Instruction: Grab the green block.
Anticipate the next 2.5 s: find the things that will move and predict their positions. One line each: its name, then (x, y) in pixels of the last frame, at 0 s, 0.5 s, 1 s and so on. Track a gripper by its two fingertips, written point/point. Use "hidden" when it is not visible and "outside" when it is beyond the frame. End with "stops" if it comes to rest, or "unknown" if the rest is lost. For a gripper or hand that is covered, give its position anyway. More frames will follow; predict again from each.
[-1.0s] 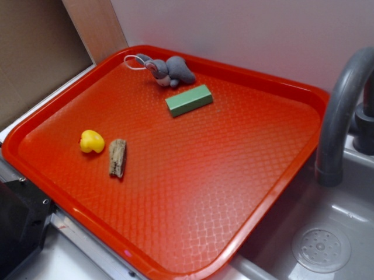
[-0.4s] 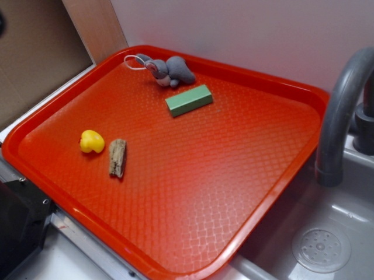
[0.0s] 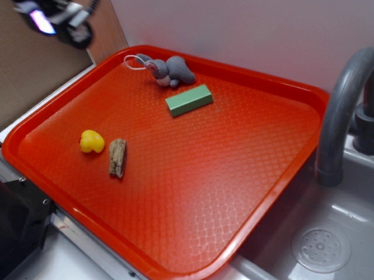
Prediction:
robot's right gripper: (59, 31)/(86, 41) (140, 45)/(164, 60) (180, 70)/(200, 88) (188, 90)/(205, 110) (191, 93)/(203, 109) (176, 92)/(190, 107)

